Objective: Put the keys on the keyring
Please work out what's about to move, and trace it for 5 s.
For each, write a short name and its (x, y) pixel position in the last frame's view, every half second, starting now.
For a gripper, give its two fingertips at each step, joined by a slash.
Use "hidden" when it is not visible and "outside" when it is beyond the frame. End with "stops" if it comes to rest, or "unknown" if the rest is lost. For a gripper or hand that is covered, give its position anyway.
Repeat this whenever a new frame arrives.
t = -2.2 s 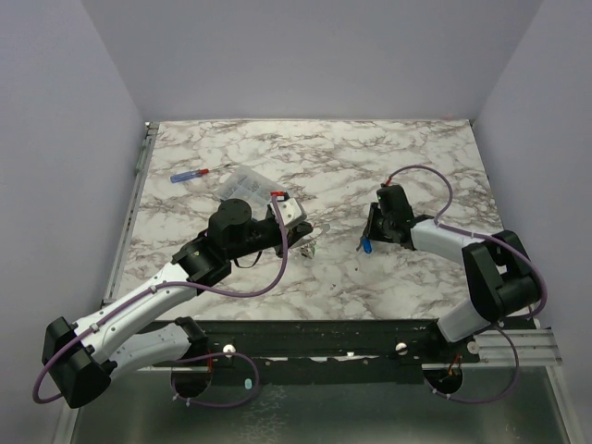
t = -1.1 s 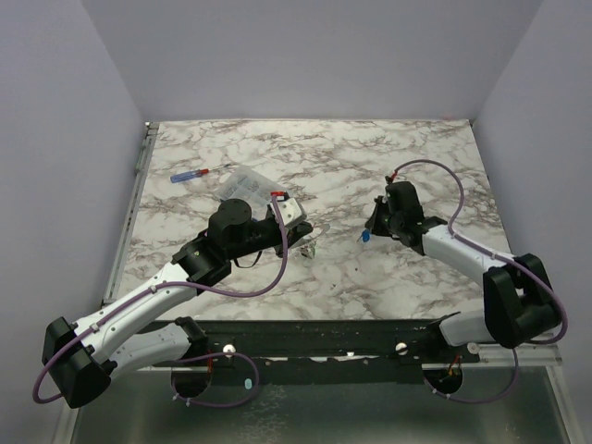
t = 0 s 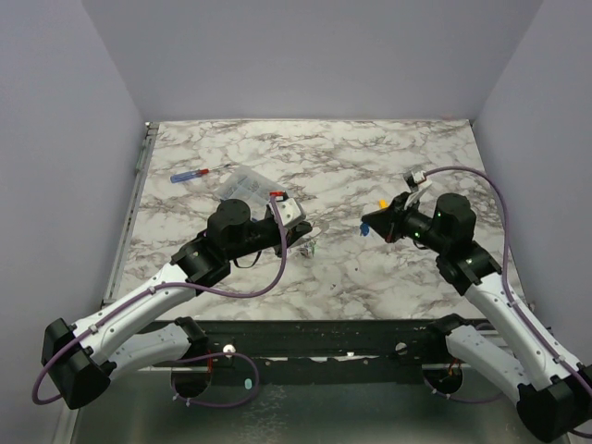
key with blue tag: (364, 228) (353, 236) (337, 235) (323, 235) (317, 235) stops
robot's right gripper: (364, 216)/(364, 216) (356, 224)/(356, 224) (342, 224)/(342, 224) (320, 224)/(320, 224) (316, 224)/(316, 224) (315, 222)/(315, 222) (314, 221)/(314, 221) (314, 219)/(314, 219) (315, 216)/(315, 216) (316, 215)/(316, 215) (316, 219)/(320, 215)

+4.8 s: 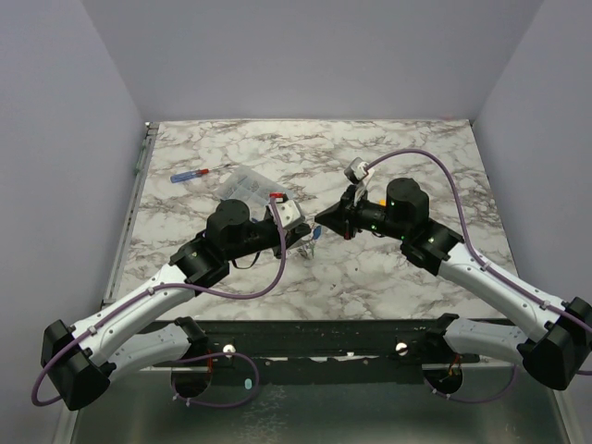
key with blue tag: (316, 231) (317, 232) (318, 238) (319, 242) (319, 245) (319, 244) (319, 244) (319, 245) (321, 246) (324, 248) hidden
robot's left gripper: (311, 228)/(311, 229) (310, 228)/(311, 228) (311, 233)/(311, 233) (313, 239)/(313, 240) stops
robot's right gripper: (317, 216)/(317, 216) (319, 222)/(328, 211) (334, 220)/(345, 202) (324, 238)/(329, 217) (324, 236)/(326, 228) (325, 228)/(326, 227) (320, 232)/(322, 226) (317, 234)/(318, 231) (317, 236)/(318, 234) (320, 238)/(321, 235) (320, 247)/(323, 237)

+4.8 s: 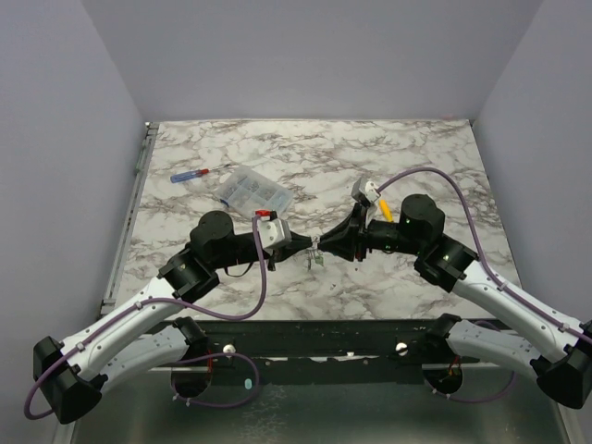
key with blue tag: hidden (322, 236) (325, 239) (327, 247) (329, 252) hidden (328, 251) hidden (326, 248) hidden (328, 248)
large metal keyring with tagged keys: (314, 249) (317, 247) (318, 248) (320, 255) (321, 260) (322, 260) (322, 261) (322, 259) (322, 263) (320, 267) (323, 262)
robot's left gripper: (312, 242)/(313, 242) (312, 239)/(313, 240) (313, 242)/(314, 242) (316, 251)/(316, 251) stops
robot's right gripper: (318, 244)/(320, 238) (326, 246)/(330, 233) (332, 242)/(343, 214) (330, 245)/(338, 215) (324, 260)/(324, 238) (320, 256)/(320, 246) (320, 260)/(319, 245) (319, 252)/(318, 243) (318, 256)/(318, 249) (318, 254)/(318, 252) (319, 262)/(320, 242)

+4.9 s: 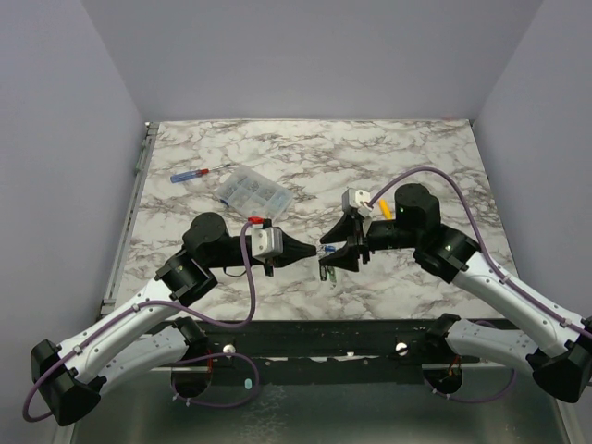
large metal keyring with tagged keys: (323, 262) (324, 261) (324, 260) (322, 258) (322, 257) (323, 258) (324, 260) (327, 261) (330, 262) stops
robot's left gripper: (317, 251)/(317, 251) (317, 250)/(317, 251) (316, 249)/(316, 250) (315, 247)/(316, 248) (315, 247)/(316, 248) (315, 248)/(316, 248) (316, 248)/(316, 249) (313, 235)/(316, 249) (317, 235)/(320, 251) (318, 241)/(321, 253) (319, 245)/(321, 252)
robot's right gripper: (319, 261)/(320, 242) (319, 262)/(320, 242) (318, 259)/(319, 244) (326, 257)/(328, 237) (320, 248)/(320, 237) stops

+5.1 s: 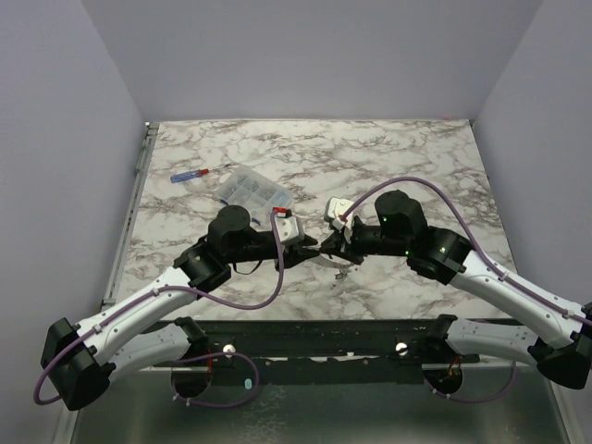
key with blue tag: hidden hidden hidden hidden hidden (329, 245) (326, 234) (321, 216) (311, 222) stops
large metal keyring with tagged keys: (332, 260) (332, 261) (332, 262) (337, 261) (336, 262) (331, 263) (323, 254) (311, 237) (309, 236) stops
robot's left gripper: (319, 244)/(321, 253) (317, 238)/(320, 252) (319, 241)/(321, 251) (321, 245)/(322, 247) (322, 241)/(324, 249) (324, 246)/(324, 246) (316, 231)/(316, 232) (308, 212)/(308, 212) stops
robot's right gripper: (320, 247)/(320, 247) (320, 249)/(320, 249) (320, 248)/(320, 248) (322, 248)/(322, 247) (323, 247)/(323, 247) (324, 246)/(324, 246) (328, 242)/(338, 220) (319, 229)/(333, 210) (308, 214)/(318, 203) (310, 205)/(316, 200) (311, 206)/(311, 206)

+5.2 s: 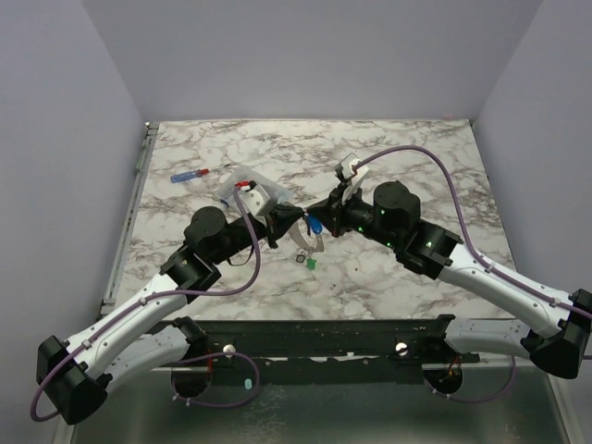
key with blue tag: (314, 223) (306, 219) (298, 210) (290, 200) (299, 215) (308, 228) (314, 238) (314, 237) (314, 236) (316, 240) (316, 242)
large metal keyring with tagged keys: (306, 235) (304, 234) (299, 234) (294, 233) (297, 234) (305, 245) (310, 253) stops
robot's left gripper: (303, 210)/(304, 210) (297, 208)/(297, 208) (294, 207)/(294, 207) (290, 204)/(290, 204) (291, 205)/(291, 205) (306, 221)/(306, 221) (311, 230)/(311, 230) stops
robot's right gripper: (310, 206)/(310, 206) (304, 203)/(304, 203) (301, 204)/(302, 204) (296, 210)/(310, 208) (322, 209)/(340, 194) (315, 241)/(323, 216) (314, 245)/(319, 223) (312, 238)/(315, 226) (313, 237)/(316, 226) (318, 234)/(321, 222) (320, 232)/(324, 220)

